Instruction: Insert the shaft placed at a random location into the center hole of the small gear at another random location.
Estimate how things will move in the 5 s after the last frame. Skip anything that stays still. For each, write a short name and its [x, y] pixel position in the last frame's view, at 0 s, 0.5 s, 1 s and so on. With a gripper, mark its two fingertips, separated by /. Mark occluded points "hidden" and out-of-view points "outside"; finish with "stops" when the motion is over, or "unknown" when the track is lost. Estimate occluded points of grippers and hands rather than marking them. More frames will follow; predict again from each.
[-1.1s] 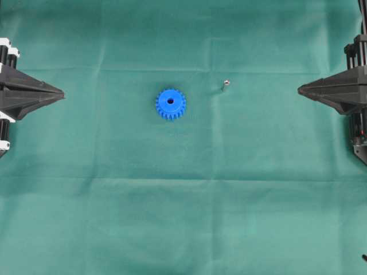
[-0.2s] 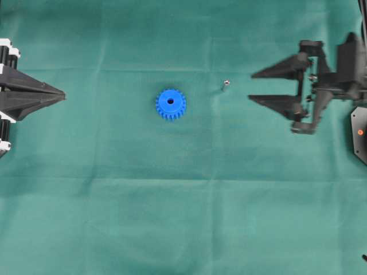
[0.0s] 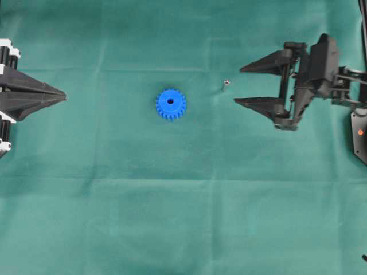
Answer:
small metal shaft: [225, 86] [225, 86] [225, 84] [224, 80] [223, 76] [213, 79] [188, 88] [174, 93] [168, 95] [167, 99] [167, 98]
robot's right gripper: [236, 106]/[241, 73] [220, 104]/[227, 75] [222, 94]/[225, 84] [222, 88]/[223, 84] [221, 79]/[223, 73] [213, 82]/[214, 77] [183, 95]/[184, 89] [167, 98]/[168, 93] [165, 101]/[166, 96] stops

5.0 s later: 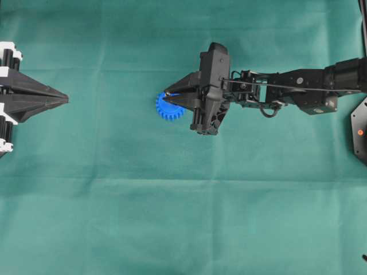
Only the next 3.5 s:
robot's right gripper: [165, 103]/[165, 98] [166, 96]/[166, 91] [165, 97]/[166, 92] [164, 97]/[165, 92] [166, 102]/[167, 97] [168, 105]/[169, 100] [168, 106]/[169, 101] [166, 116]/[171, 89]

